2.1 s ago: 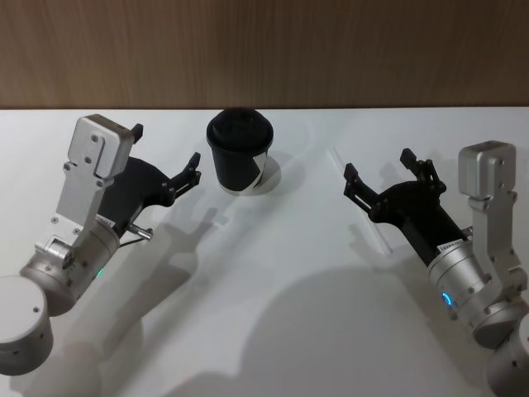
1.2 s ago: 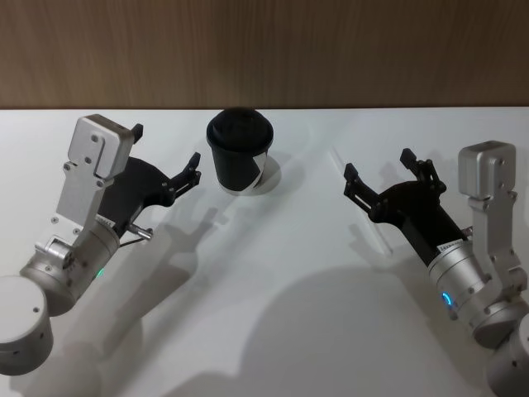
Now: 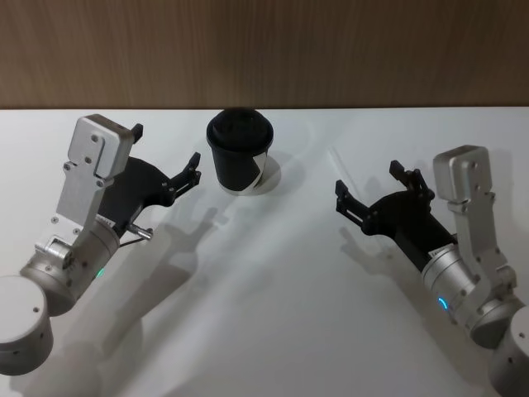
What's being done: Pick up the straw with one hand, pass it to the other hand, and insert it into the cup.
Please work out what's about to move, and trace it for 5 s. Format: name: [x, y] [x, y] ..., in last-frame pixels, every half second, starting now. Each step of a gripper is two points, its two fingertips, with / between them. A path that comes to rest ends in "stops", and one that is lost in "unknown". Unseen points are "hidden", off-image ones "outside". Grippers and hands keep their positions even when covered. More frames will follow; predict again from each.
translucent white straw: [360, 199] [360, 199] [360, 199] [360, 199] [360, 199] [360, 199] [360, 199] [357, 198] [356, 193] [368, 164] [372, 133]
robot's right gripper: [341, 184]/[394, 164] [339, 192]/[390, 172] [343, 203]/[392, 183] [345, 216]/[393, 195] [348, 220]/[395, 200] [347, 226]/[394, 206] [353, 224]/[383, 211] [366, 222]/[374, 218] [373, 218]/[375, 217] [386, 192]/[388, 191] [395, 161]/[397, 160]

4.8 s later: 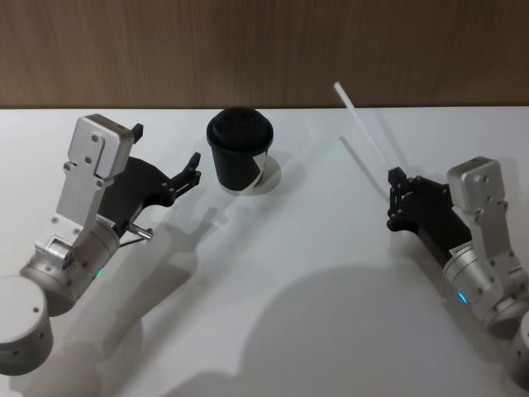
translucent white straw: [375, 143] [366, 118] [346, 111] [331, 110] [324, 110] [323, 109] [323, 109] [324, 108] [326, 107] stops
robot's left gripper: [140, 127]/[195, 155] [140, 127]/[195, 155] [140, 127]/[195, 155] [146, 125]/[200, 154] [167, 115]/[219, 144] [190, 101]/[237, 124] [213, 87]/[251, 99] [247, 69]/[269, 67] [288, 51]/[298, 37] [300, 47]/[310, 29] [289, 49]/[297, 34]
robot's right gripper: [394, 173]/[396, 172] [389, 150]/[391, 149] [369, 147]/[371, 146] [359, 148]/[361, 146] stops

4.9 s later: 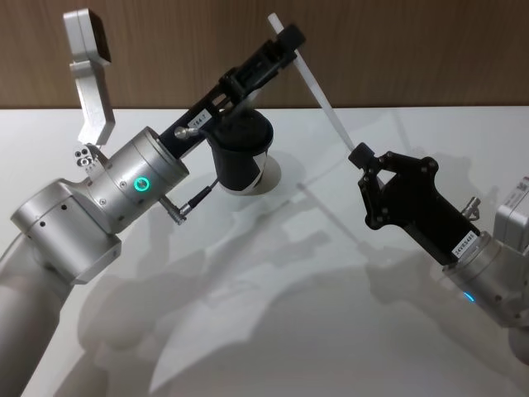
translucent white straw: [328, 105] [326, 107] [324, 108] [324, 108] [324, 108] [323, 108] [322, 108] [322, 109] [321, 112] [307, 103] [280, 77]
robot's left gripper: [291, 48]/[299, 32] [285, 59]/[295, 47] [286, 78]/[300, 68] [293, 81]/[311, 71] [303, 77]/[322, 67] [311, 74]/[321, 68] [312, 74]/[313, 73] [311, 74]/[312, 73] [313, 79]/[314, 79] [308, 78]/[309, 79] [282, 47]/[284, 48]
robot's right gripper: [356, 149]/[358, 147] [356, 149]/[358, 147] [356, 149]/[358, 147] [356, 149]/[358, 147] [356, 149]/[358, 147] [356, 149]/[358, 147] [356, 149]/[358, 147] [349, 151]/[360, 140] [336, 160]/[369, 128] [329, 170]/[378, 122] [329, 170]/[378, 122]

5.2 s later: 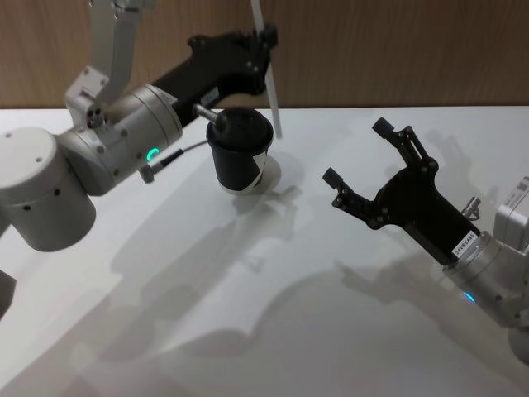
translucent white straw: [267, 63] [246, 36] [245, 38] [243, 40] [245, 43] [248, 50] [252, 72] [255, 100] [254, 103] stops
robot's left gripper: [268, 28]/[271, 29] outside [240, 1]/[243, 2] [247, 8]/[249, 9] [251, 11]/[253, 12] [255, 18]/[257, 19] [256, 25]/[259, 26] [249, 20]/[273, 33] [239, 18]/[287, 45] [229, 36]/[280, 69] [219, 52]/[269, 86]
robot's right gripper: [329, 170]/[378, 122] [329, 170]/[378, 122] [329, 170]/[378, 122] [329, 170]/[378, 122] [329, 170]/[378, 122] [329, 170]/[378, 122] [329, 170]/[378, 122] [329, 170]/[378, 122] [329, 166]/[379, 119] [328, 139]/[379, 98] [332, 124]/[383, 93]

